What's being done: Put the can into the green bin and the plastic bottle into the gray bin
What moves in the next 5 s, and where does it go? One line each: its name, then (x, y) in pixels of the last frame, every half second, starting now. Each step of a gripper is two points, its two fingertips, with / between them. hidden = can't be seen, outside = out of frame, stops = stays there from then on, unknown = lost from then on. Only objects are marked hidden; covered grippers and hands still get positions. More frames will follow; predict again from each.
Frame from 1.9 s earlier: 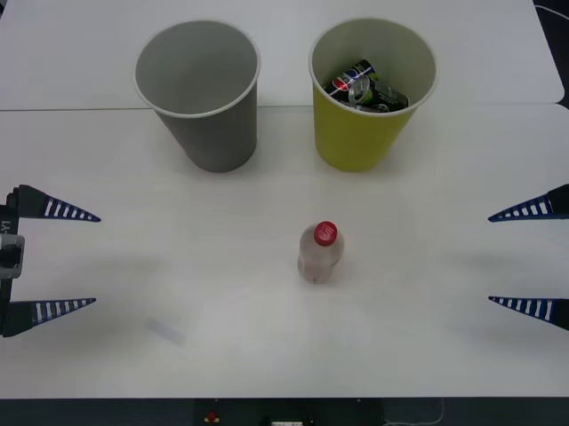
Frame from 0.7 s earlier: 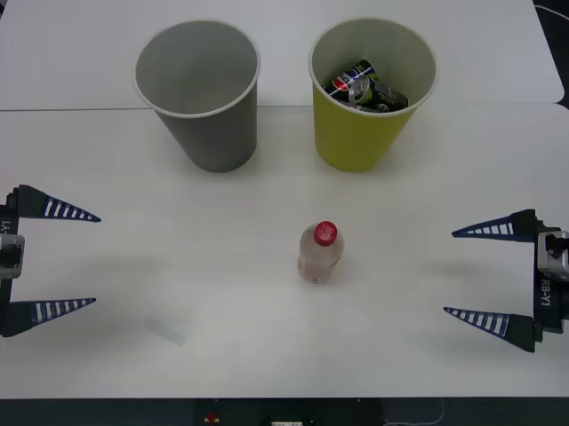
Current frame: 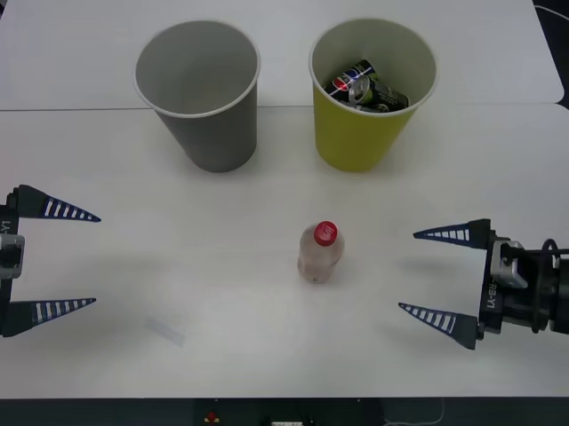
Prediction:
clear plastic bottle with red cap: (320, 253) (320, 253) (320, 253) (320, 253) (321, 253) (327, 249) (334, 243) (347, 233) (370, 211) (362, 182) (339, 123)
robot's right gripper: (404, 302)/(417, 238) (365, 295)/(386, 236) (330, 283)/(355, 230) (304, 275)/(330, 225) (296, 266)/(315, 228) (302, 253)/(308, 241) (309, 248)/(315, 236) (327, 237)/(333, 224) (346, 217)/(352, 205) (338, 192)/(347, 181) (314, 130)/(323, 118)

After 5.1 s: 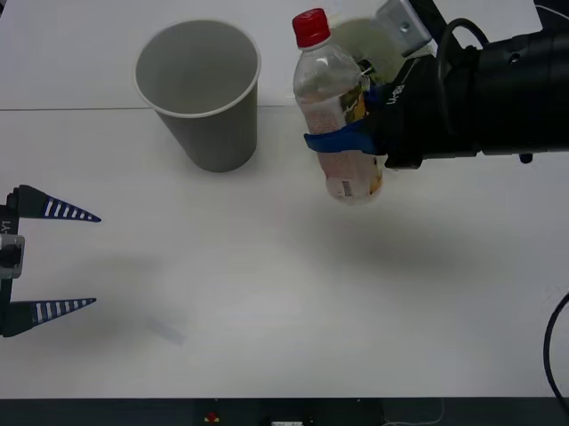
clear plastic bottle with red cap: (336, 114) (279, 47) (221, 20) (194, 14) (188, 79) (196, 106) (207, 105) (217, 104) (208, 104) (212, 101) (214, 100)
robot's right gripper: (308, 121)/(318, 109) (253, 49)/(264, 39) (185, 4)/outside (169, 8)/(182, 0) (143, 9)/outside (162, 29)/outside (213, 53)/(258, 8) (300, 113)/(331, 51) (386, 196)/(401, 119) (447, 256)/(451, 172) (476, 280)/(475, 199)

